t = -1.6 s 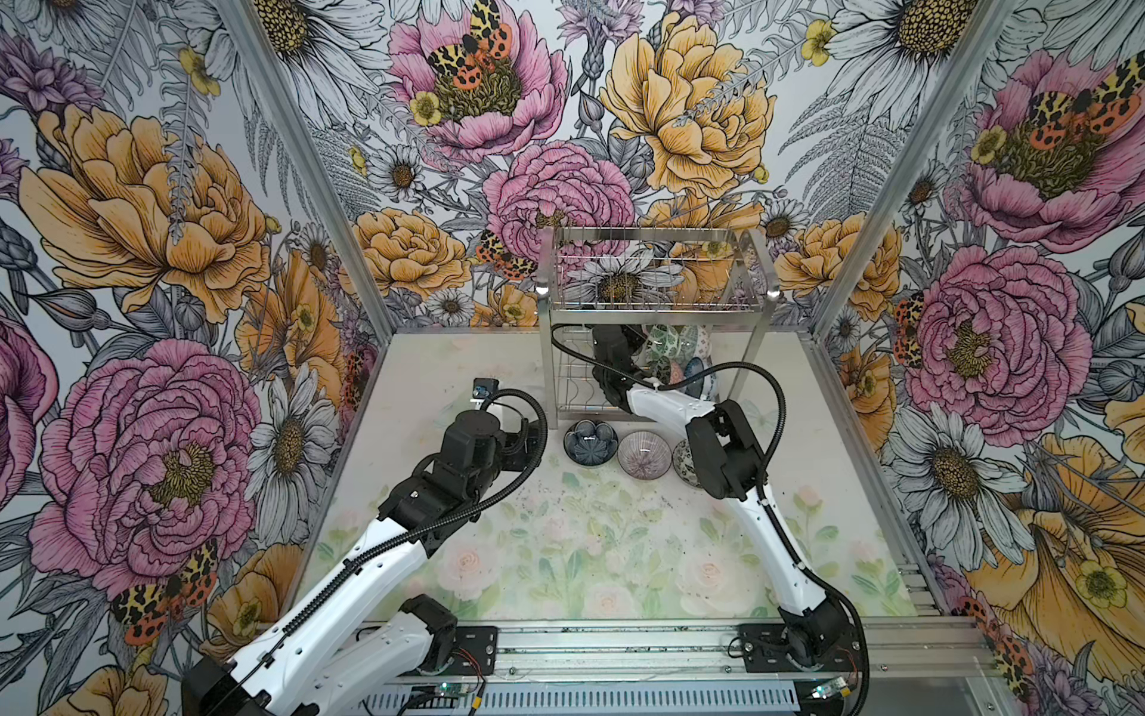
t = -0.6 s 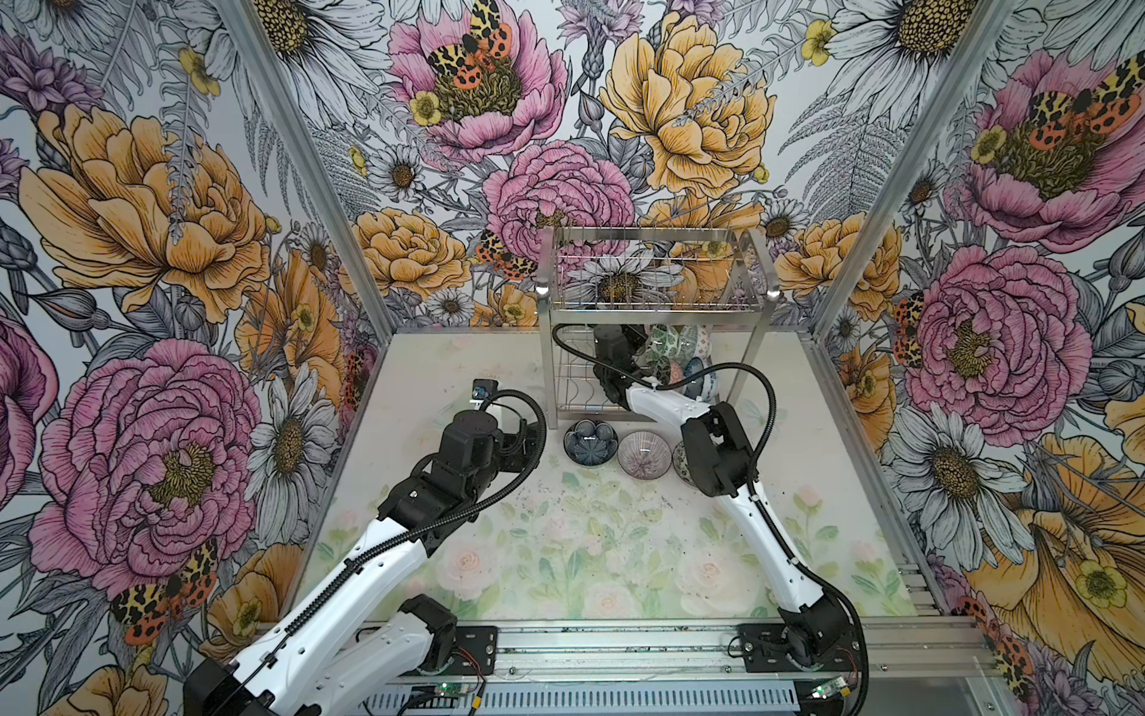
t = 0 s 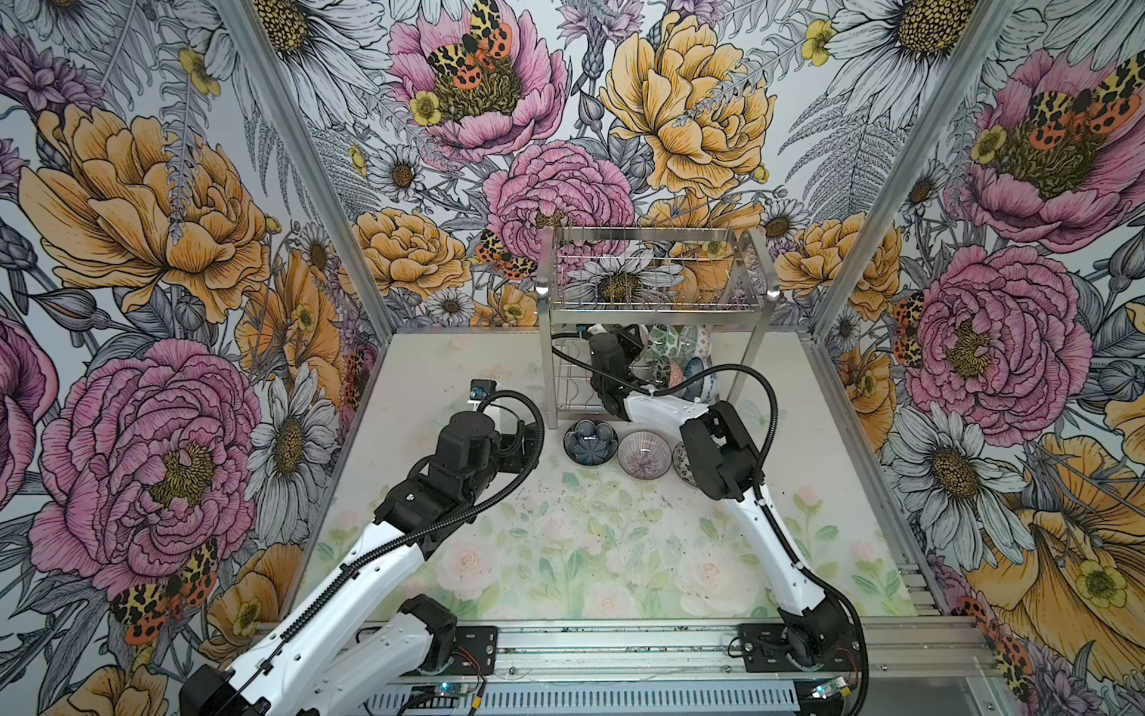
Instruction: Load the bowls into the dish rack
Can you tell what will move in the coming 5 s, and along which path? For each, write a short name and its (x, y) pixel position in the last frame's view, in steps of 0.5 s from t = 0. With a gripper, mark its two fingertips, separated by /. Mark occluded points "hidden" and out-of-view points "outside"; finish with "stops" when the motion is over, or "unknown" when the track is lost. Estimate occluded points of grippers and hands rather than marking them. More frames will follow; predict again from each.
dark blue floral bowl: (590, 442) (590, 442) (590, 442) (590, 442) (590, 442) (590, 442) (588, 442) (589, 439) (601, 427) (608, 426) (614, 422)
robot's left gripper: (487, 422)/(537, 426) (486, 424)/(537, 428) (491, 426)/(540, 430) (504, 434)/(551, 437) (521, 444)/(565, 445) (545, 444)/(578, 443) (566, 441)/(573, 441) (556, 437)/(560, 437) (575, 423)/(579, 423) (580, 417)/(584, 417) (571, 415)/(596, 420)
robot's right gripper: (633, 329)/(637, 325) (627, 332)/(633, 324) (630, 339)/(657, 313) (633, 388)/(666, 360) (648, 399)/(695, 377) (664, 411)/(713, 393) (665, 413)/(713, 396) (666, 417)/(714, 399) (621, 419)/(664, 400) (621, 423)/(647, 417) (634, 417)/(638, 416)

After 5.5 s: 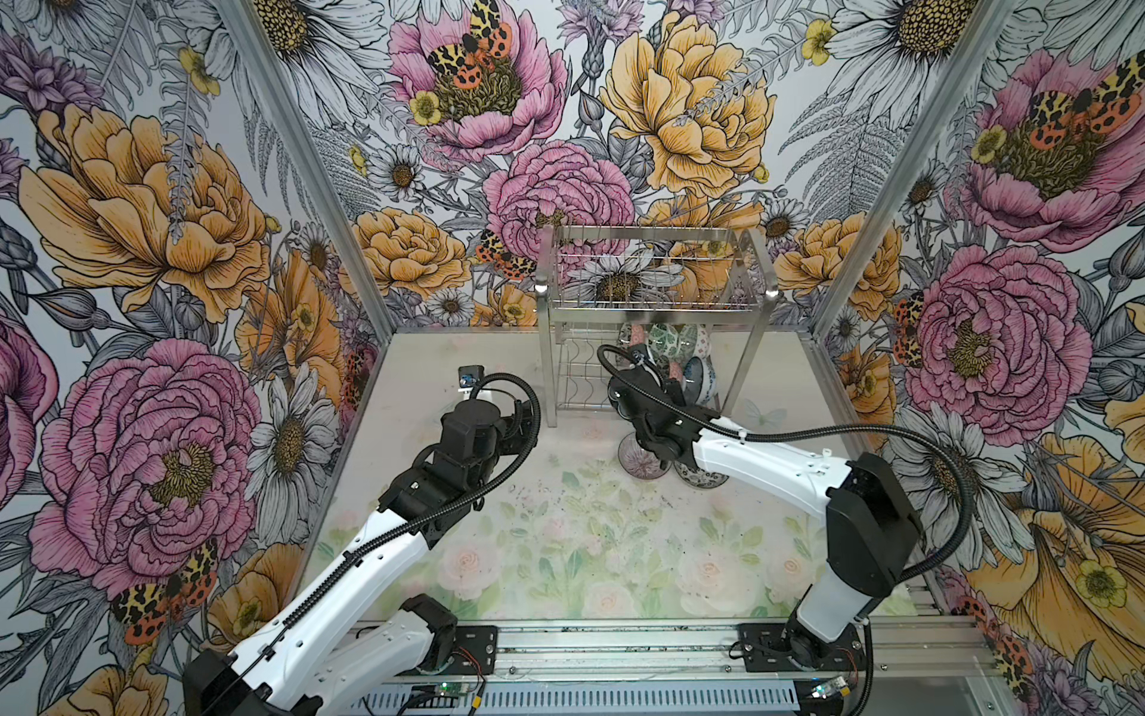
robot's left gripper: (477, 409)/(530, 405) (468, 424)/(520, 419) (472, 426)/(523, 421) (473, 425)/(524, 422) (471, 426)/(522, 422) (471, 428)/(522, 424) (476, 429)/(526, 426) (515, 444)/(564, 448) (578, 452)/(624, 462) (609, 451)/(644, 456) (623, 455)/(628, 456)
robot's right gripper: (658, 384)/(662, 383) (658, 365)/(661, 364) (651, 357)/(654, 355) (648, 360)/(651, 358) (645, 361)/(649, 358) (635, 364)/(644, 358) (631, 378)/(667, 356) (646, 415)/(694, 396) (659, 427)/(710, 409) (683, 429)/(735, 414) (685, 429)/(737, 415)

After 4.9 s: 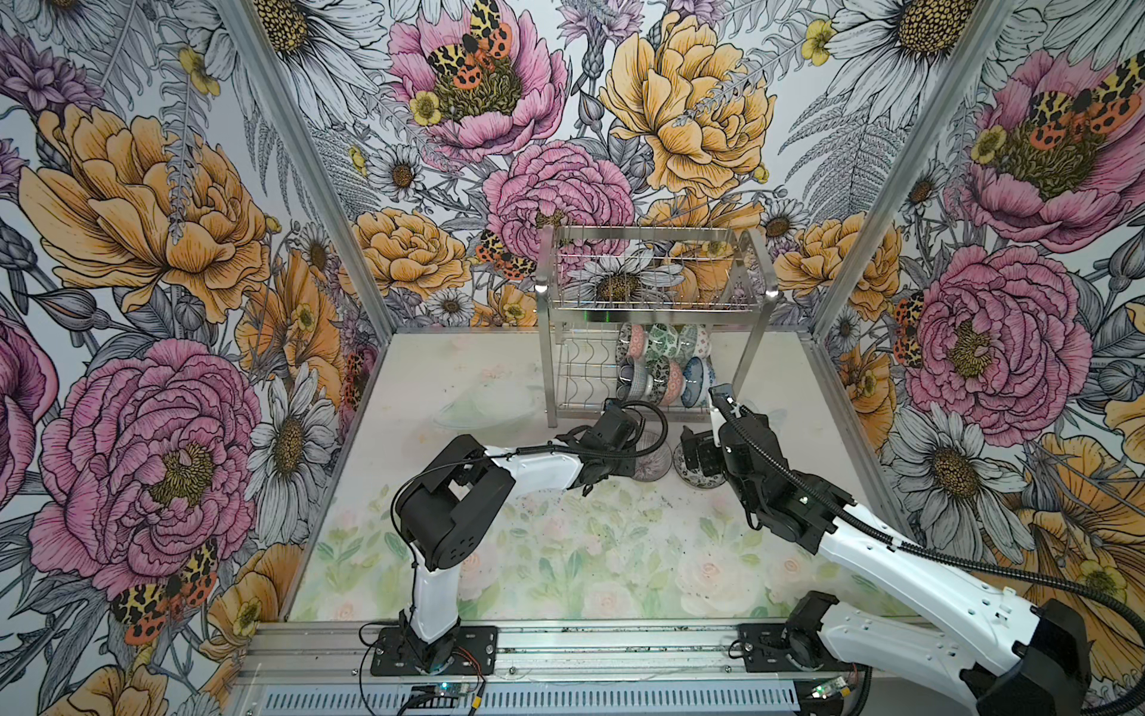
lavender striped bowl: (646, 456) (632, 455) (599, 424) (599, 422) (604, 399) hidden hidden hidden hidden hidden hidden
robot's left gripper: (618, 455)/(632, 456) (606, 445)/(609, 445) (579, 409)/(583, 409) (573, 410)/(577, 410) (489, 403)/(541, 399) (463, 430)/(513, 422) stops
robot's right gripper: (686, 428)/(738, 415) (673, 434)/(723, 419) (618, 419)/(658, 406) (618, 409)/(621, 408) (631, 389)/(635, 388) (619, 369)/(623, 368) (625, 346)/(628, 345) (617, 326)/(620, 325) stops

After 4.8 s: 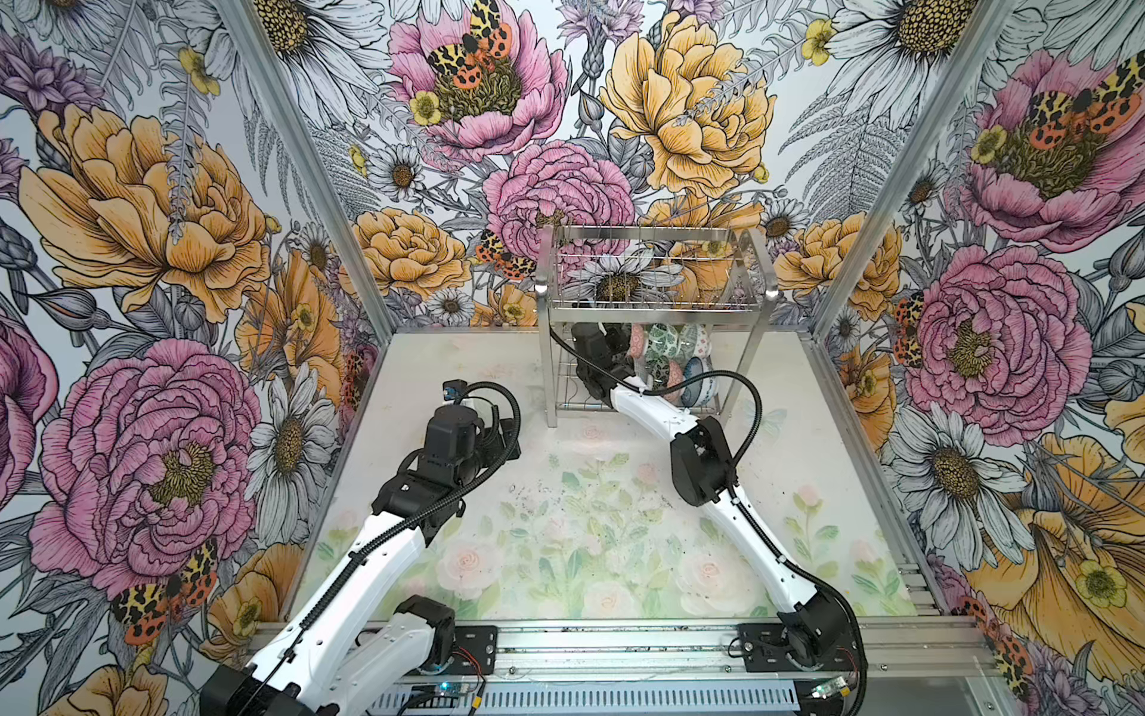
robot's left gripper: (466, 431)/(514, 423) (465, 432)/(514, 424) (466, 431)/(514, 424) (467, 432)/(515, 425) (466, 432)/(514, 424) (470, 432)/(518, 426) (492, 439)/(541, 439) (554, 445)/(600, 451) (637, 450)/(681, 459) (662, 462)/(691, 468) (681, 462)/(683, 462)
robot's right gripper: (615, 322)/(618, 321) (606, 325)/(613, 321) (603, 333)/(613, 327) (599, 344)/(613, 334) (596, 341)/(627, 322) (606, 355)/(642, 334) (630, 389)/(673, 366) (696, 390)/(750, 378) (703, 404)/(756, 394) (714, 403)/(768, 394) (715, 405)/(769, 396)

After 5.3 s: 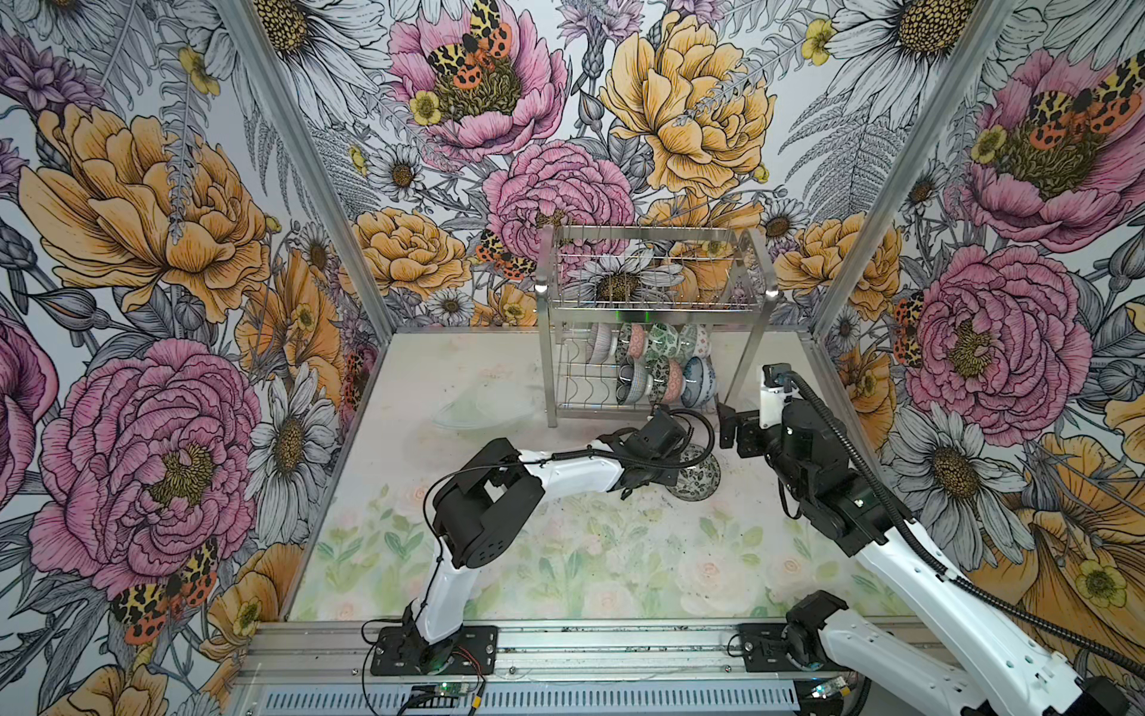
black and white leaf-patterned bowl: (692, 474) (644, 448) (592, 435) (592, 435) (595, 413) hidden hidden hidden hidden hidden hidden
robot's left gripper: (666, 464)/(669, 464) (607, 437)/(609, 438) (564, 427)/(566, 427) (561, 426)/(564, 426) (501, 422)/(551, 418) (466, 429)/(516, 419) stops
robot's right gripper: (720, 405)/(774, 398) (676, 421)/(725, 408) (610, 431)/(652, 412) (612, 418)/(614, 417) (626, 396)/(629, 395) (626, 374)/(629, 373) (628, 365)/(630, 365) (618, 363)/(620, 362) stops

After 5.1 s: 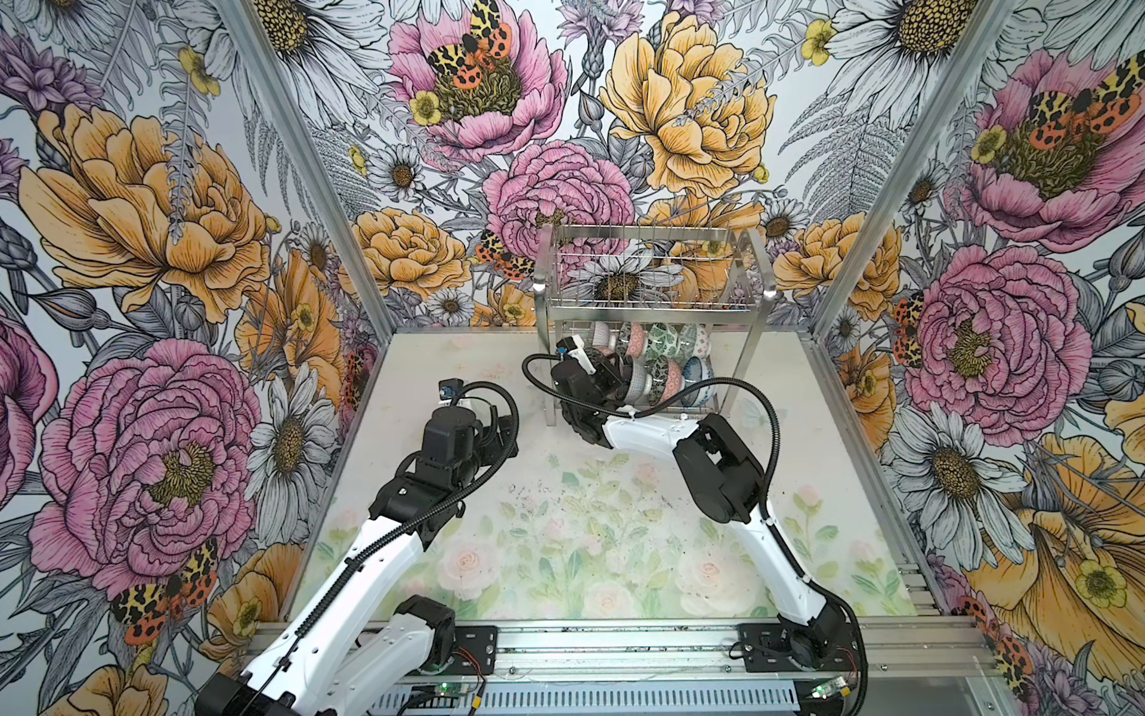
robot's right gripper: (614, 357)/(616, 355) (605, 361)/(611, 356) (603, 358)/(610, 353) (598, 356)/(604, 350) (592, 356)/(601, 348) (589, 355)/(598, 347) (588, 354)/(597, 347) (572, 356)/(587, 343) (578, 394)/(588, 383) (576, 386)/(584, 378) (579, 385)/(580, 384)

